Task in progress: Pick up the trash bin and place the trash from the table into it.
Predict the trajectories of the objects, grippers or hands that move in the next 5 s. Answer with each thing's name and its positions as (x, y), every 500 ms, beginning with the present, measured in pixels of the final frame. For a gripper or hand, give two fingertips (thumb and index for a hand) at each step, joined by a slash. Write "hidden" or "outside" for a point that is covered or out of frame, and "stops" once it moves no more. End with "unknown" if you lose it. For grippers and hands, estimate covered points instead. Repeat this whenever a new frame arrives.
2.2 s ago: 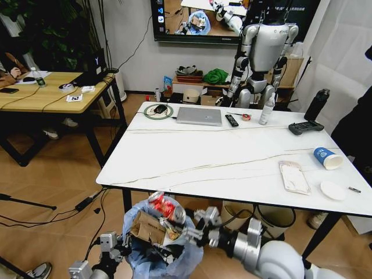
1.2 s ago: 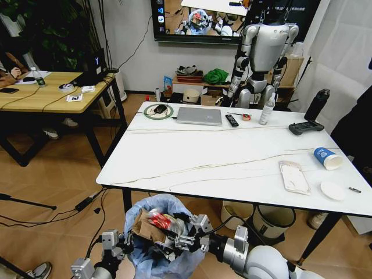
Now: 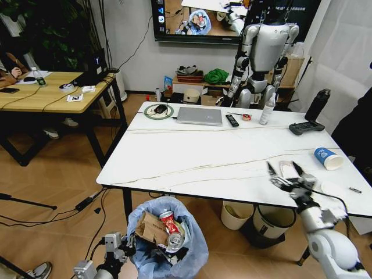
crushed red soda can: (171, 229) (172, 233) (170, 233) (171, 233) (172, 234) (173, 234) (173, 234) (174, 234) (174, 234) (175, 236) (174, 238)
small dark battery: (355, 189) (355, 189) (355, 189) (352, 190) (350, 191) (345, 191) (340, 191) (335, 191) (331, 191) stops
white round cup lid: (333, 191) (333, 191) (333, 191) (330, 191) (328, 191) (323, 191) (317, 191) (312, 191) (309, 191) stops
flat white plastic packet: (295, 177) (295, 177) (295, 177) (292, 178) (290, 178) (285, 178) (280, 178) (275, 178) (272, 178) stops
blue paper cup: (328, 159) (328, 159) (328, 159) (326, 159) (324, 159) (320, 159) (315, 159) (311, 159) (308, 159) stops
robot's left gripper: (138, 226)/(138, 226) (138, 229)/(139, 229) (137, 230)/(137, 230) (139, 231)/(139, 231) (138, 232)/(138, 232) (139, 232)/(139, 232) (140, 231)/(140, 231) (140, 231)/(140, 231) (140, 232)/(140, 231) (141, 232)/(141, 232) (141, 235)/(141, 235)
robot's right gripper: (290, 162)/(269, 164) (315, 190)/(293, 187) (306, 197)/(285, 194) (305, 199)/(284, 196) (306, 198)/(285, 195) (306, 199)/(285, 196) (306, 199)/(286, 197) (305, 199)/(285, 197) (305, 200)/(285, 198) (311, 198)/(290, 195) (312, 204)/(291, 201)

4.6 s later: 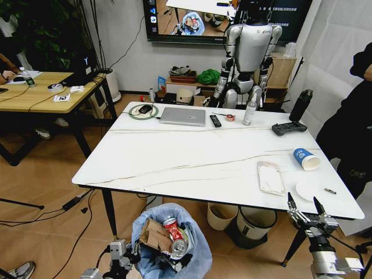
robot's right gripper: (313, 198)/(291, 196) (308, 202)/(287, 199) (303, 201)/(283, 199) (304, 201)/(284, 199) (304, 200)/(284, 198) (337, 188)/(313, 182) (362, 169)/(334, 166) (349, 177)/(325, 180) (342, 186)/(320, 189) (342, 190)/(320, 192) (336, 191)/(318, 193)

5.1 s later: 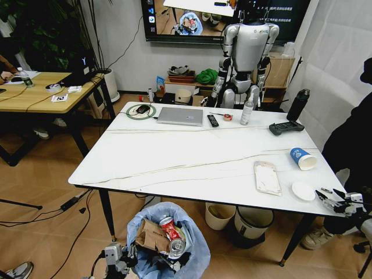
trash bin with blue liner: (169, 245) (169, 245) (169, 245) (169, 244) (169, 244) (174, 246) (180, 248) (183, 248) (176, 247) stops
crushed red soda can: (172, 235) (173, 235) (173, 236) (173, 236) (173, 236) (179, 239) (184, 241) (186, 240) (180, 238) stops
small dark battery: (327, 191) (324, 190) (324, 188) (254, 195) (196, 203) (189, 218) (183, 232) hidden hidden hidden hidden
robot's left gripper: (137, 235)/(137, 235) (137, 234)/(137, 234) (138, 234)/(138, 234) (138, 235)/(139, 235) (137, 233)/(137, 233) (143, 235)/(143, 235) (147, 237)/(147, 237) (151, 237)/(151, 237) (144, 236)/(144, 236) stops
robot's right gripper: (335, 191)/(319, 193) (329, 193)/(325, 193) (328, 193)/(328, 193) (272, 165)/(272, 165) (199, 215)/(199, 215) (193, 238)/(193, 238) (191, 236)/(191, 236) (194, 225)/(190, 237) (275, 155)/(256, 161) (288, 176)/(268, 182) (304, 185)/(282, 185)

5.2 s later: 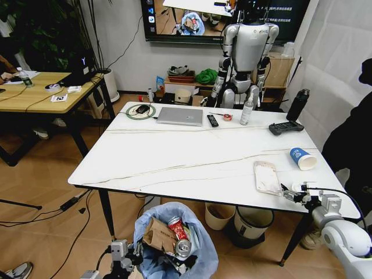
trash bin with blue liner: (176, 245) (177, 244) (177, 245) (177, 246) (178, 246) (181, 246) (184, 246) (184, 248) stops
crushed red soda can: (180, 236) (180, 235) (180, 236) (181, 237) (183, 238) (186, 238) (189, 239) stops
white round cup lid: (303, 191) (303, 191) (303, 190) (285, 179) (249, 177) (223, 204) (196, 230) (189, 230) (185, 231) (181, 240) (182, 238)
robot's left gripper: (144, 233)/(144, 233) (145, 232)/(145, 232) (145, 233)/(145, 233) (145, 232)/(145, 232) (144, 234)/(144, 234) (144, 234)/(144, 234) (152, 233)/(152, 233) (153, 236)/(154, 236) (153, 239)/(153, 239) (155, 236)/(155, 236) (155, 234)/(155, 234)
robot's right gripper: (306, 186)/(284, 186) (306, 191)/(290, 190) (298, 191)/(295, 191) (284, 178)/(284, 178) (226, 186)/(226, 187) (204, 215)/(204, 215) (194, 242)/(194, 242) (186, 241)/(186, 242) (183, 241)/(183, 241) (186, 238)/(184, 250) (191, 230)/(187, 260)

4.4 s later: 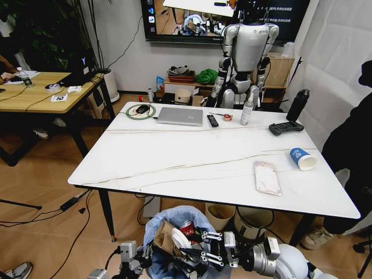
trash bin with blue liner: (187, 249) (186, 248) (186, 248) (181, 250) (175, 254) (169, 257) (168, 257) (168, 256) stops
crushed red soda can: (191, 240) (191, 240) (191, 239) (186, 241) (180, 244) (174, 246) (173, 246) (174, 244) stops
white round cup lid: (181, 240) (182, 238) (182, 236) (178, 238) (172, 241) (167, 244) (166, 243) (166, 241) stops
flat white plastic packet: (267, 178) (267, 178) (267, 178) (267, 178) (267, 178) (267, 178) (267, 178) (268, 178) (267, 176) (249, 173) (197, 176)
person's hand: outside outside outside outside outside (346, 105)/(338, 101) (301, 100)/(291, 99) (302, 101)/(292, 99) (298, 101)/(292, 99) stops
robot's left gripper: (155, 236)/(155, 236) (155, 234)/(155, 234) (154, 234)/(154, 234) (149, 239)/(150, 239) (141, 247)/(141, 247) (139, 249)/(139, 249) (138, 246)/(138, 246) (138, 245)/(139, 245) stops
robot's right gripper: (185, 240)/(184, 249) (189, 232)/(186, 259) (203, 207)/(196, 237) (229, 161)/(213, 177) (258, 155)/(238, 162) (266, 171)/(247, 175) (272, 175)/(253, 180) (273, 178)/(261, 181) (269, 182)/(267, 183) (260, 172)/(260, 172) (223, 178)/(223, 179)

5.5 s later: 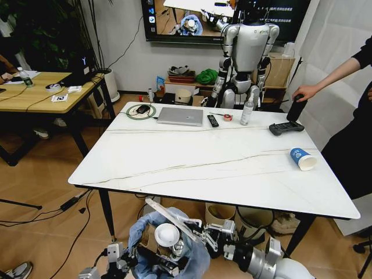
flat white plastic packet: (173, 220) (170, 223) (166, 227) (167, 227) (164, 234) (162, 239) (161, 244) stops
robot's right gripper: (188, 220)/(188, 220) (183, 227)/(183, 227) (180, 231)/(180, 231) (180, 233)/(180, 233) (184, 229)/(176, 240) (191, 228)/(176, 251) (241, 164)/(220, 170) (287, 150)/(267, 148) (306, 160)/(285, 156) (309, 163)/(289, 158) (308, 164)/(297, 161)

